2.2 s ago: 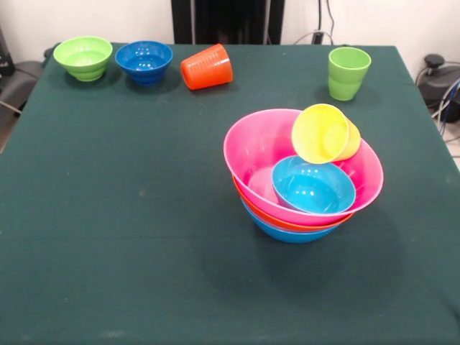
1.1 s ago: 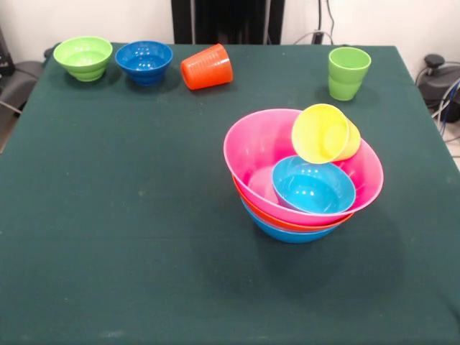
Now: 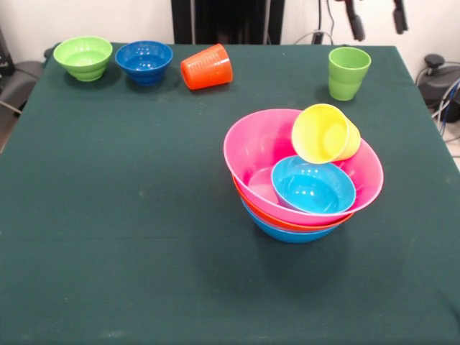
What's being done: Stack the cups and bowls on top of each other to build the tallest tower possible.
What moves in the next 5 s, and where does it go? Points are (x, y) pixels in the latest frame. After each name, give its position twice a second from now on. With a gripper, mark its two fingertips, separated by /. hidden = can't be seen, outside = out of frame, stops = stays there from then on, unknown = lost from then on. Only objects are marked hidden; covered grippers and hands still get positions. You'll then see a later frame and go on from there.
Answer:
gripper: (401, 31)/(369, 37) (387, 34)/(356, 42) (401, 47)/(371, 54) (447, 46)/(419, 53) (459, 48)/(426, 58) (420, 57)/(387, 65) (410, 40)/(380, 48) (400, 15)/(372, 19) outside outside (356, 43)/(330, 35)

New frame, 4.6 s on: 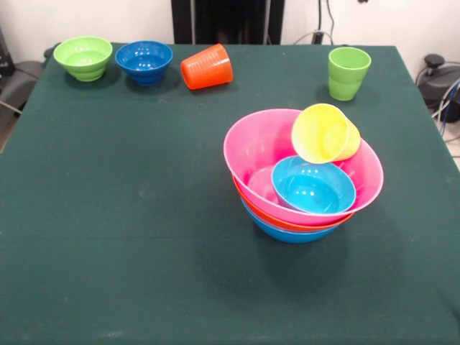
gripper: (360, 0)/outside (357, 54)/(331, 46) (345, 76)/(322, 68) (323, 82)/(300, 72) (316, 79)/(292, 68) (342, 53)/(316, 42) (387, 57)/(358, 49) (423, 61)/(392, 56) (455, 53)/(422, 50) outside/(432, 35) (432, 23)/(400, 23)

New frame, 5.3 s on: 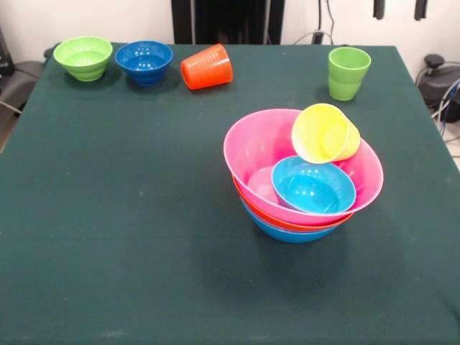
gripper: (418, 17)/(387, 16) (410, 11)/(380, 11) (388, 23)/(359, 22) (376, 32)/(348, 32) (377, 36)/(350, 36) (377, 43)/(350, 42) (378, 70)/(352, 69) (376, 85)/(350, 84) (373, 74)/(346, 73) (397, 36)/(367, 35) (404, 8)/(375, 8)

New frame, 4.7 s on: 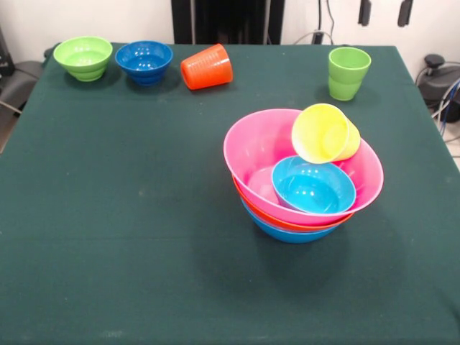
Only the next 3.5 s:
gripper: (402, 24)/(373, 23) (405, 2)/(377, 2) outside (423, 7)/(398, 11) (413, 25)/(387, 31) (395, 30)/(370, 34) (385, 27)/(360, 30) (370, 25)/(346, 26)

